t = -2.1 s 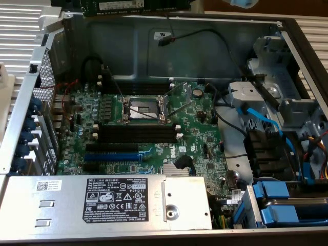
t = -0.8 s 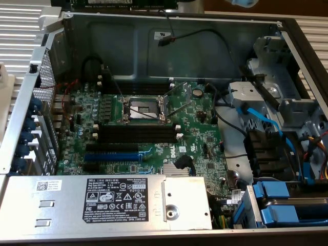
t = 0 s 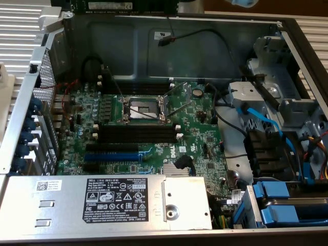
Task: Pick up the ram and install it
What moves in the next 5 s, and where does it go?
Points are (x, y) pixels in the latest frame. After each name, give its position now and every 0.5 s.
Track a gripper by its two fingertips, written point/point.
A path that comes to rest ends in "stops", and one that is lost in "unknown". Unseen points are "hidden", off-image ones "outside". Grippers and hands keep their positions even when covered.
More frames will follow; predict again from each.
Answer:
green RAM stick: (125, 4) (125, 10) (130, 15) (134, 19) (136, 22) (136, 23) (136, 25) (136, 26) (136, 30) (136, 31) (136, 32)
gripper: outside (118, 5)/(118, 4) (123, 10)/(123, 9) (129, 13)/(129, 12) (129, 17)/(129, 16) (129, 18)/(129, 17) (130, 18)/(129, 17) (130, 21)/(129, 19) (130, 24)/(130, 23) (130, 26)/(130, 25) (130, 27)/(130, 26)

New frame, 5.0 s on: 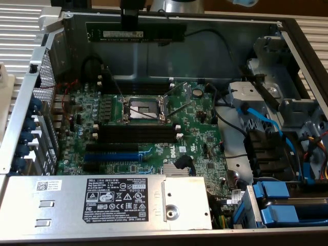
green RAM stick: (136, 32) (136, 38) (136, 44) (136, 50) (136, 55) (136, 60) (137, 65) (138, 70) (139, 75) (140, 80) (140, 84)
gripper: (130, 27)/(130, 26) (130, 32)/(130, 31) (130, 38)/(130, 37) (130, 44)/(130, 43) (130, 50)/(130, 49) (130, 56)/(130, 55) (131, 63)/(131, 61) (133, 67)/(133, 66) (134, 70)/(134, 69) (134, 75)/(134, 74) (135, 79)/(135, 78)

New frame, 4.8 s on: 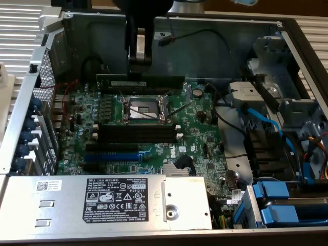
green RAM stick: (140, 82) (140, 86) (141, 91) (143, 96) (143, 97) (142, 98) (142, 99) (142, 101) (142, 104) (141, 106) (141, 109)
gripper: (135, 78)/(135, 77) (135, 81)/(135, 80) (135, 87)/(135, 86) (137, 93)/(137, 91) (138, 95)/(138, 94) (137, 94)/(137, 93) (137, 95)/(137, 94) (137, 98)/(137, 97) (136, 100)/(136, 99) (136, 103)/(136, 102) (134, 105)/(134, 104)

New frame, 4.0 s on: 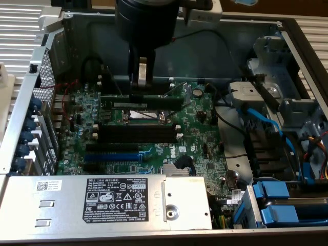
green RAM stick: (142, 104) (141, 106) (141, 109) (140, 112) (139, 115) (138, 117) (138, 120) (138, 122) (138, 123) stops
gripper: (136, 100)/(136, 99) (136, 103)/(136, 102) (134, 105)/(134, 104) (134, 108)/(134, 107) (134, 112)/(134, 111) (133, 114)/(133, 113) (132, 117)/(132, 116) (132, 119)/(132, 118) (132, 121)/(132, 120) stops

